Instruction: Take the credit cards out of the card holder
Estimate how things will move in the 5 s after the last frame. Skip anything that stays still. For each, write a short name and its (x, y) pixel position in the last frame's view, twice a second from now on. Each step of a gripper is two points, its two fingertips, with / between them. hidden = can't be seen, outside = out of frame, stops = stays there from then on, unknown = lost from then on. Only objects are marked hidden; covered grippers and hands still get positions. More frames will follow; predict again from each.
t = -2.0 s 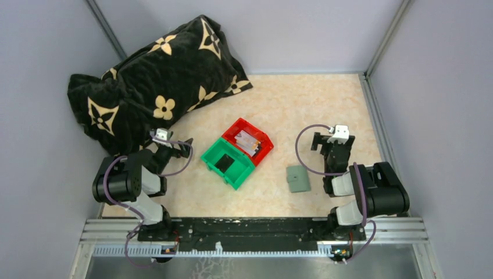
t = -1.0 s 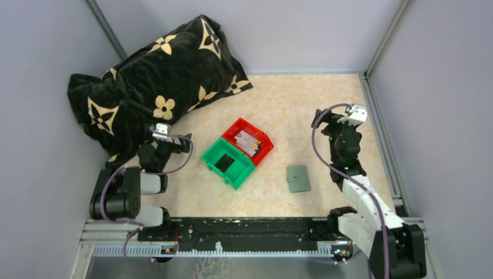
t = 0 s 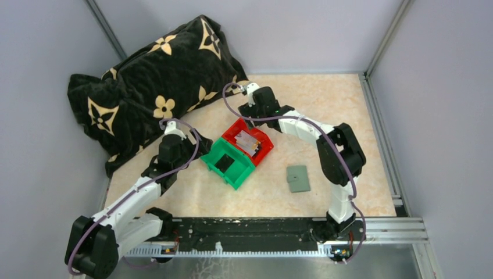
green plastic bin: (228, 163) (221, 158) (225, 145) (231, 133) (235, 128) stops
red plastic bin with cards: (248, 141) (244, 142) (252, 134) (260, 127) (264, 123) stops
robot's left gripper: (195, 147)/(211, 140) (189, 154)/(206, 147) (182, 153)/(200, 147) (180, 155)/(199, 149) (211, 162)/(225, 159) (255, 162)/(269, 171) (255, 164)/(268, 173) (248, 169)/(262, 177) (279, 157)/(287, 174) (263, 163)/(271, 178) (248, 169)/(257, 182)
robot's right gripper: (246, 123)/(259, 114) (246, 126)/(248, 125) (258, 118)/(258, 118) (267, 115)/(279, 113) (284, 131)/(294, 131) (302, 167)/(303, 167) (292, 182)/(305, 183) (291, 174)/(301, 175) (301, 168)/(303, 168) (288, 170)/(300, 171) (291, 171)/(293, 171)

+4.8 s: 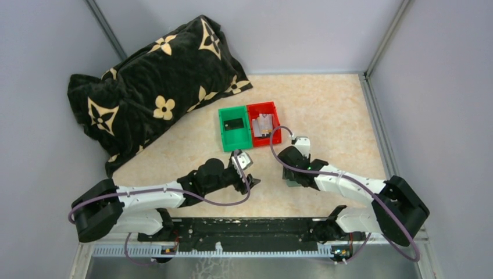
grey-green card holder: (295, 173) (286, 166) (279, 160) (281, 158) (276, 171) (276, 171) (275, 170) (274, 171) (258, 174) (252, 172) (262, 169)
robot's left gripper: (251, 165)/(260, 180) (244, 170)/(254, 184) (246, 169)/(256, 182) (244, 169)/(255, 181) (254, 165)/(262, 175) (267, 160)/(276, 172) (268, 164)/(276, 174) (273, 168)/(273, 168) (261, 162)/(261, 162) (257, 158)/(257, 158) (283, 151)/(283, 151)
robot's right gripper: (288, 172)/(298, 172) (291, 169)/(291, 169) (274, 153)/(274, 153) (281, 152)/(281, 152) (274, 163)/(286, 162) (286, 174)/(286, 174) (283, 174)/(283, 174) (283, 174)/(283, 174) (280, 174)/(280, 174) (275, 165)/(287, 166) (291, 159)/(300, 160)

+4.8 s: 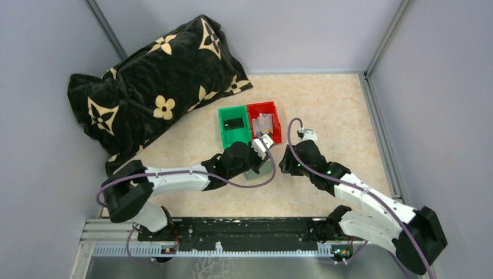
grey-green card holder: (259, 167) (270, 171) (275, 175) (268, 177) (265, 178) (261, 179) (257, 178) (257, 178) (261, 179) stops
robot's left gripper: (270, 155)/(270, 155) (288, 155)/(288, 155) (257, 167)/(257, 167) (245, 171)/(248, 174) (243, 172)/(249, 176) (237, 174)/(245, 179) (229, 168)/(245, 174) (247, 175)/(247, 175) stops
robot's right gripper: (281, 164)/(290, 165) (297, 159)/(307, 161) (289, 162)/(294, 163) (277, 169)/(286, 169) (266, 179)/(275, 178) (249, 178)/(260, 176) (246, 182)/(257, 180) (253, 184)/(254, 184) (262, 175)/(269, 174) (269, 176)/(280, 175) (265, 178)/(275, 177)

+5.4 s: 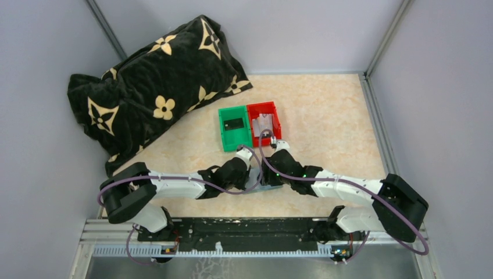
grey-green card holder: (262, 179) (262, 178) (261, 178) (259, 178) (256, 179) (253, 179) (246, 179) (240, 180) (236, 179) (238, 178) (243, 178)
robot's left gripper: (249, 177)/(249, 177) (247, 178)/(247, 178) (247, 178)/(247, 178) (247, 178)/(247, 178) (247, 178)/(247, 178) (245, 180)/(245, 180) (239, 181)/(240, 181) (229, 183)/(232, 184) (217, 180)/(219, 180) (212, 177)/(212, 177) (220, 180)/(220, 180)
robot's right gripper: (258, 178)/(268, 177) (262, 174)/(272, 174) (267, 176)/(277, 176) (264, 178)/(274, 177) (259, 181)/(268, 181) (249, 177)/(257, 177) (240, 176)/(248, 176) (232, 180)/(240, 179) (230, 177)/(238, 176) (235, 176)/(244, 175) (246, 181)/(256, 180)

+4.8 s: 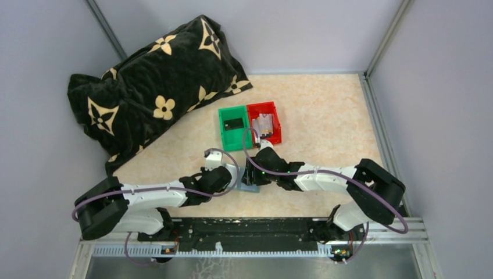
grey-green card holder: (243, 178) (245, 177) (246, 177) (245, 176) (244, 174) (241, 172) (234, 169) (223, 168) (229, 169) (237, 172) (240, 171)
robot's left gripper: (219, 178)/(219, 178) (223, 181)/(223, 181) (226, 180)/(226, 180) (228, 179)/(228, 179) (228, 179)/(228, 179) (231, 181)/(231, 181) (228, 185)/(228, 185) (226, 191)/(226, 191) (218, 175)/(222, 174) (224, 169)/(231, 168) (232, 169)/(232, 169)
robot's right gripper: (242, 180)/(252, 179) (249, 180)/(259, 179) (252, 183)/(262, 182) (249, 181)/(258, 181) (244, 178)/(252, 178) (231, 170)/(239, 170) (220, 172)/(229, 171) (216, 172)/(225, 171) (226, 172)/(233, 171) (231, 176)/(245, 173) (239, 173)/(247, 172)

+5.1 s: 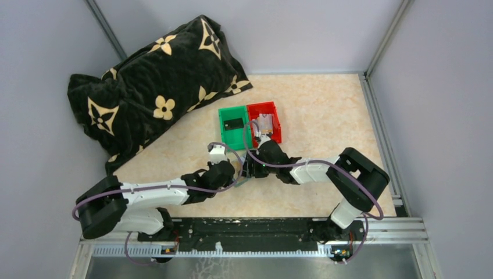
robot's left gripper: (231, 171)/(231, 171) (232, 167)/(232, 167) (234, 163)/(234, 163) (235, 168)/(235, 168) (235, 169)/(235, 169) (235, 169)/(235, 169) (235, 169)/(235, 169) (236, 169)/(236, 169) (233, 168)/(235, 168) (227, 177)/(231, 177) (218, 177)/(231, 177)

